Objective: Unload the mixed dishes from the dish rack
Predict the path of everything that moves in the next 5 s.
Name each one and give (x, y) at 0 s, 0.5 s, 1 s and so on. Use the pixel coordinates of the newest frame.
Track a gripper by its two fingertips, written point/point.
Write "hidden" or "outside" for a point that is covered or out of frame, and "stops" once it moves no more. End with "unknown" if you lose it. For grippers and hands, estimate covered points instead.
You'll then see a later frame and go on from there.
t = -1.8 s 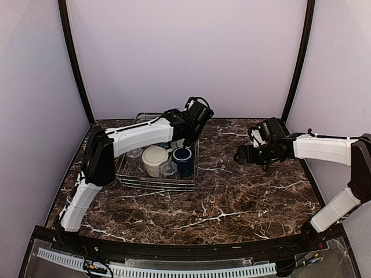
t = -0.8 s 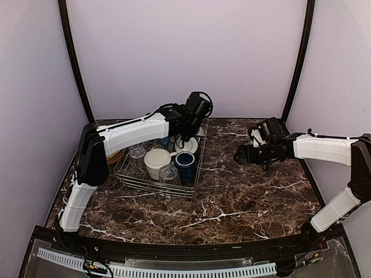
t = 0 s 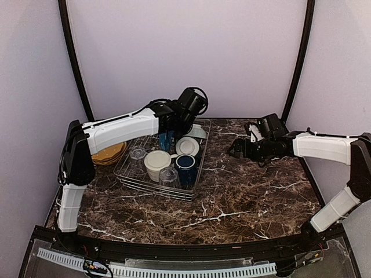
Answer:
blue polka-dot plate: (167, 133) (166, 133) (165, 133) (169, 129) (175, 125) (170, 122) (147, 120) (120, 128) (102, 137) (103, 142) (103, 144)
robot's left gripper: (169, 109)/(171, 111) (163, 107)/(166, 109) (161, 105)/(163, 106) (171, 103)/(173, 105) (181, 94)/(181, 95) (167, 92)/(168, 93) (123, 99)/(124, 99) (74, 132)/(75, 131) (81, 139)/(82, 138) (82, 142)/(85, 140) (75, 138)/(90, 127)
robot's right gripper: (228, 152)/(245, 156) (222, 145)/(238, 150) (220, 148)/(236, 154) (215, 144)/(231, 151) (211, 141)/(224, 150) (212, 142)/(226, 151) (215, 145)/(229, 152) (216, 147)/(232, 154) (217, 148)/(233, 156) stops

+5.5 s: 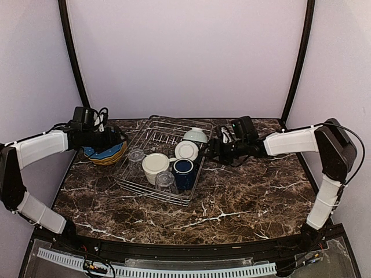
wire dish rack: (163, 160) (162, 158) (164, 152) (165, 146) (165, 144) (165, 144) (164, 145) (162, 146) stops
clear drinking glass: (136, 163) (135, 162) (139, 159) (141, 154) (141, 153) (140, 153) (139, 153) (138, 153) (137, 151) stops
clear drinking glass: (166, 182) (166, 180) (173, 172) (176, 163) (177, 160) (177, 160) (175, 161) (171, 163) (168, 164) stops
dark blue mug: (184, 174) (183, 171) (187, 162) (188, 154) (187, 152) (187, 152) (186, 153) (184, 155) stops
cream ribbed mug: (157, 169) (155, 167) (160, 161) (162, 155) (162, 153) (162, 153) (161, 154) (158, 154) stops
dark bowl with white base: (188, 152) (185, 150) (185, 143) (183, 136) (182, 134) (182, 134) (182, 135) (181, 136) stops
pale green bowl: (195, 136) (191, 133) (189, 127) (183, 121) (181, 119) (180, 119) (180, 119) (181, 120) stops
robot's left gripper: (113, 145)/(127, 138) (126, 150)/(134, 144) (136, 145)/(141, 141) (135, 140)/(145, 133) (120, 130)/(136, 124) (122, 143)/(137, 136) (130, 151)/(143, 145) (127, 149)/(141, 143) (126, 147)/(143, 141) (114, 129)/(132, 126) (130, 133)/(151, 134)
robot's right gripper: (199, 153)/(210, 160) (198, 152)/(201, 155) (199, 140)/(202, 143) (198, 128)/(200, 130) (202, 127)/(213, 135) (193, 138)/(203, 145) (195, 149)/(201, 155) (190, 159)/(195, 163) (197, 153)/(208, 159) (202, 150)/(217, 154) (215, 154)/(234, 154)

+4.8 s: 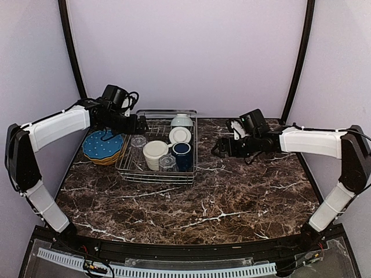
clear drinking glass: (139, 149) (139, 149) (138, 149) (138, 145) (150, 124) (193, 135) (213, 143) (226, 143) (250, 137) stops
robot's left gripper: (127, 130)/(147, 129) (129, 137)/(149, 138) (132, 140)/(148, 141) (131, 138)/(146, 139) (135, 113)/(149, 109) (181, 133)/(187, 124) (201, 143)/(205, 135) (196, 143)/(205, 133) (169, 129)/(183, 124) (158, 141)/(175, 140) (158, 155)/(176, 156)
robot's right gripper: (212, 152)/(230, 153) (216, 156)/(235, 156) (218, 161)/(236, 161) (219, 162)/(237, 162) (215, 159)/(232, 161) (207, 152)/(216, 157) (213, 144)/(215, 146) (224, 142)/(224, 143) (243, 135)/(244, 135) (243, 139)/(244, 139) (238, 137)/(248, 135)

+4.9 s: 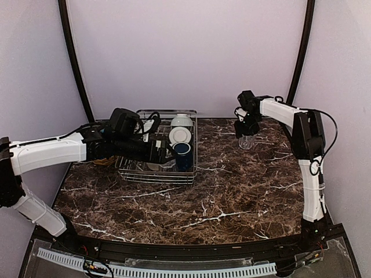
clear drinking glass: (168, 164) (168, 164) (168, 164) (168, 164) (168, 164) (173, 162) (187, 156) (201, 150) (208, 145) (240, 124) (254, 122)
robot's left gripper: (159, 154)/(177, 155) (157, 154)/(177, 157) (158, 155)/(180, 161) (157, 161)/(177, 166) (159, 162)/(177, 166) (160, 153)/(178, 155) (178, 143)/(189, 137) (197, 151)/(202, 141) (192, 149)/(198, 138) (156, 129)/(173, 126) (151, 135)/(169, 135)
robot's right gripper: (238, 137)/(247, 135) (240, 138)/(259, 135) (240, 146)/(260, 144) (239, 148)/(258, 147) (237, 139)/(256, 139) (237, 144)/(255, 147) (215, 140)/(222, 145) (207, 143)/(207, 145) (207, 143)/(207, 144) (236, 120)/(237, 121) (252, 125)/(253, 125)

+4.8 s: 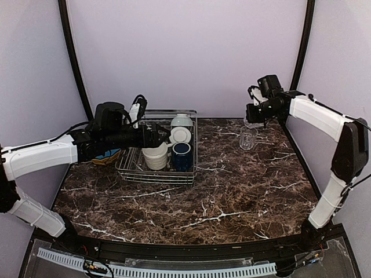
clear drinking glass: (254, 120) (253, 126) (251, 130) stops
dark blue mug: (182, 156) (182, 156) (182, 156) (182, 156) (182, 156) (182, 156) (182, 156) (182, 156) (181, 156) (181, 147) (187, 136)
robot's left gripper: (152, 134)/(170, 133) (150, 134)/(168, 134) (150, 134)/(168, 134) (150, 138)/(168, 138) (163, 149)/(183, 150) (168, 149)/(190, 152) (170, 151)/(191, 153) (171, 151)/(193, 153) (171, 151)/(192, 154) (164, 136)/(186, 138) (173, 135)/(188, 130)
robot's right gripper: (248, 118)/(249, 118) (251, 125)/(252, 125) (248, 126)/(249, 126) (242, 128)/(250, 126) (244, 136)/(260, 134) (247, 135)/(265, 133) (248, 142)/(266, 140) (247, 143)/(265, 141) (246, 143)/(264, 143) (240, 141)/(256, 143) (220, 141)/(231, 145)

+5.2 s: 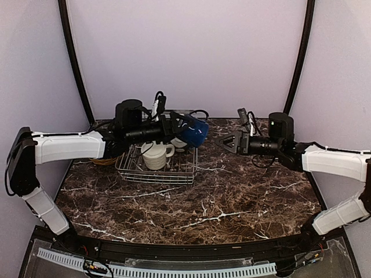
dark blue mug: (193, 130) (200, 134) (204, 135) (214, 137) (256, 141) (282, 145) (280, 135) (277, 138) (273, 141) stops
robot's left gripper: (182, 131)/(193, 122) (195, 140)/(198, 126) (200, 144)/(202, 130) (200, 139)/(204, 127) (172, 130)/(185, 122) (171, 135)/(185, 129) (167, 140)/(183, 135) (161, 140)/(179, 137) (149, 133)/(171, 134) (143, 140)/(165, 145) (159, 130)/(175, 137)
robot's right gripper: (216, 141)/(223, 145) (213, 135)/(215, 138) (203, 139)/(203, 140) (212, 137)/(212, 137) (250, 140)/(251, 140) (274, 146)/(276, 146) (273, 132)/(274, 133) (269, 138)/(271, 138) (265, 135)/(273, 136) (269, 130)/(287, 133) (262, 140)/(279, 144)

